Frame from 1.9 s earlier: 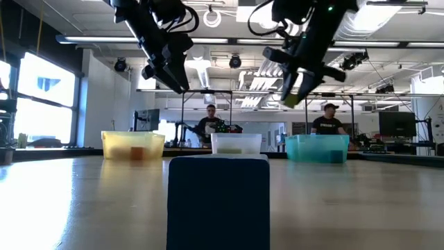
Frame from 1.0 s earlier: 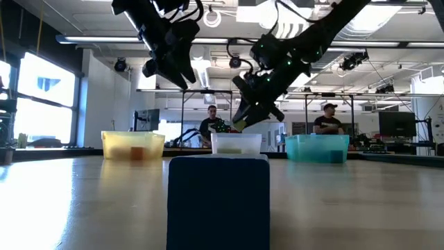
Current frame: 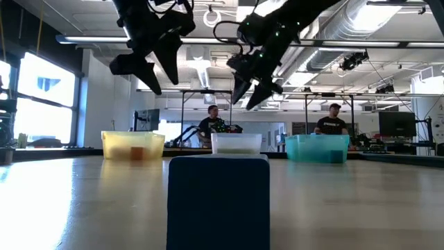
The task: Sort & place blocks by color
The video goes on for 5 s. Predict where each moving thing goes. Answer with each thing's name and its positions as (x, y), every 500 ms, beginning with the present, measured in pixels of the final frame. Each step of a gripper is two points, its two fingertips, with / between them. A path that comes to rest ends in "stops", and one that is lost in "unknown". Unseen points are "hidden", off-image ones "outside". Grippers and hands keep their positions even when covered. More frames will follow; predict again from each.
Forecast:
blue block: (219, 203) (219, 203) (219, 203) (219, 203) (219, 203) (219, 203) (221, 192) (224, 174) (234, 145) (252, 99) (274, 82)
robot's left gripper: (162, 94)/(175, 86) (135, 93)/(146, 85) (127, 96)/(136, 91) (126, 96)/(137, 91) (125, 96)/(137, 90) (126, 96)/(138, 90) (128, 95)/(139, 89) (129, 95)/(140, 89) (133, 95)/(142, 91) (138, 94)/(146, 93) (142, 97)/(150, 97)
robot's right gripper: (233, 105)/(246, 111) (240, 74)/(252, 82) (257, 35)/(259, 56) outside outside (300, 78)/(194, 82) (280, 227)/(176, 193) (255, 218)/(221, 208) (252, 153)/(242, 149) (261, 106)/(257, 103) (275, 81)/(276, 78)

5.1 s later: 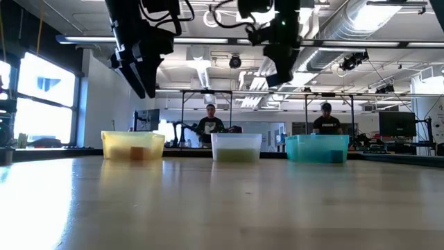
blue block: (279, 78) (297, 110) (312, 144) (314, 154) stops
robot's left gripper: (144, 97)/(152, 97) (179, 93)/(187, 87) (204, 76)/(210, 65) (209, 63)/(213, 50) (179, 43)/(178, 27) (138, 45)/(132, 27) (116, 51)/(107, 33) (115, 68)/(108, 54) (115, 81)/(112, 67) (116, 83)/(115, 72) (117, 82)/(116, 72)
robot's right gripper: (281, 82)/(283, 80) (298, 112)/(303, 112) (312, 130)/(319, 130) (305, 128)/(319, 129) (276, 84)/(289, 95) (254, 31)/(262, 52) outside/(247, 14) outside outside (357, 19)/(341, 45) (350, 54)/(338, 77)

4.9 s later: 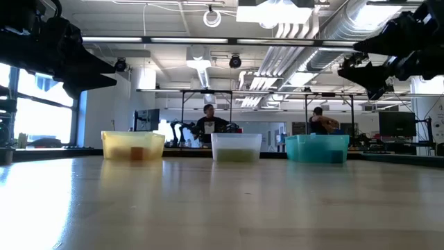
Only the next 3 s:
robot's right gripper: (353, 49)/(339, 72) (347, 64)/(337, 82) stops

